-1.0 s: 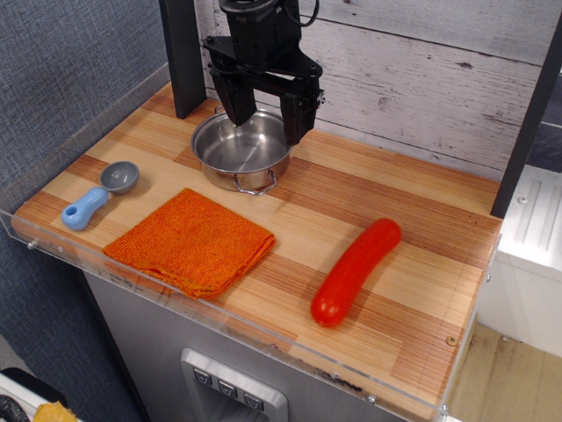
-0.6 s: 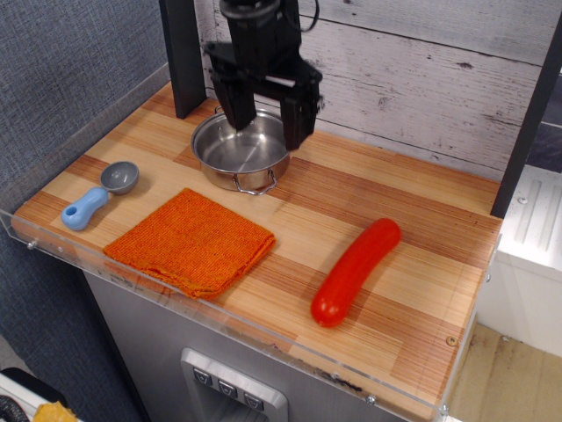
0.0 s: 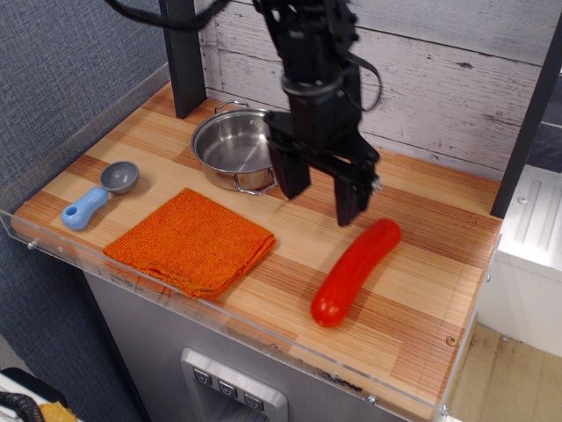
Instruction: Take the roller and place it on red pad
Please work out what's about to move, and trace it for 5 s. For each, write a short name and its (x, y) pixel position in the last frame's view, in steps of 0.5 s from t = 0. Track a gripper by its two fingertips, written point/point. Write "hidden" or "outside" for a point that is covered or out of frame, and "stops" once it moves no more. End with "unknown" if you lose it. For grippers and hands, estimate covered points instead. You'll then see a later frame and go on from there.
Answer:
red toy sausage: (354, 271) (354, 271) (354, 271) (315, 250) (276, 229) (221, 218) (204, 234) (213, 243) (205, 243) (192, 245) (191, 244)
black robot gripper: (293, 197)/(346, 224) (331, 228)/(385, 261) (343, 248)/(397, 282) (309, 231)/(355, 258) (275, 215)/(313, 233) (217, 207)/(254, 221) (190, 222)/(230, 229) (195, 232)/(235, 235) (184, 232)/(226, 232) (161, 234)/(217, 233) (183, 188)/(247, 198)

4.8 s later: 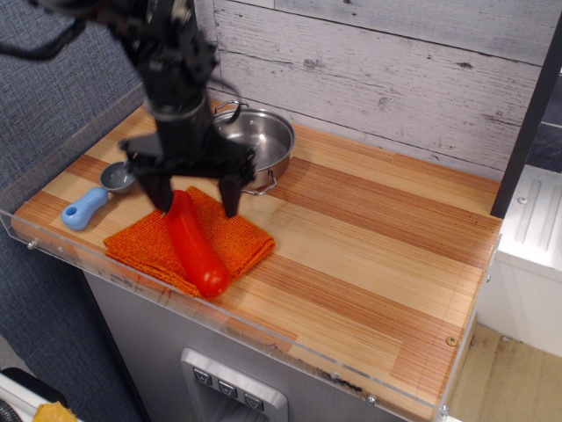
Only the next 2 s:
black robot gripper: (164, 212)/(231, 216) (210, 151)/(270, 170) (241, 118)/(298, 143) (243, 126)/(301, 147) (243, 131)/(299, 150)

